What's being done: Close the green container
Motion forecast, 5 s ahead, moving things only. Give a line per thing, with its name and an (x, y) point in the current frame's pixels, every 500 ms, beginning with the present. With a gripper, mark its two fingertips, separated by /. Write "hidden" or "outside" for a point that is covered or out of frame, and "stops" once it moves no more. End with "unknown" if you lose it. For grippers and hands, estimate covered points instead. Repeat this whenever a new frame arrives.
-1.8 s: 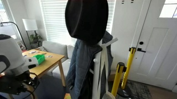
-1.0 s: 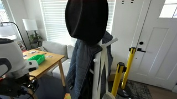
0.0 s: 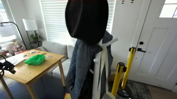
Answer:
gripper: (15, 73)/(2, 76) (15, 62)/(5, 69) (17, 58)/(8, 66) (17, 59)/(8, 66) (12, 59)/(6, 66) (14, 59)/(9, 65) (17, 59)/(14, 64) (18, 59)/(15, 63) (20, 60)/(19, 63) (24, 59)/(23, 61) (27, 58)/(27, 61)

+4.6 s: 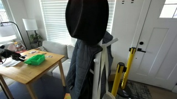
gripper: (25, 58)/(24, 61) (28, 58)/(27, 61) (28, 57)/(28, 61) (28, 56)/(28, 59) (28, 55)/(28, 59) (28, 55)/(28, 59) (29, 56)/(28, 61) (30, 57)/(30, 61) (30, 57)/(30, 61) (30, 55)/(30, 60) (30, 54)/(30, 59)

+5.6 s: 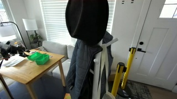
green plastic container with hinged lid: (39, 58) (40, 58) (40, 58) (41, 57) (42, 57) (42, 57) (43, 57) (44, 58) stops
gripper: (30, 52)/(30, 56) (30, 50)/(31, 54) (30, 49)/(32, 53) (31, 47)/(33, 52) (32, 46)/(35, 51) (33, 46)/(37, 50) (36, 46)/(40, 51) (36, 45)/(41, 50) (32, 44)/(37, 49) (21, 45)/(24, 52) (10, 42)/(10, 48)

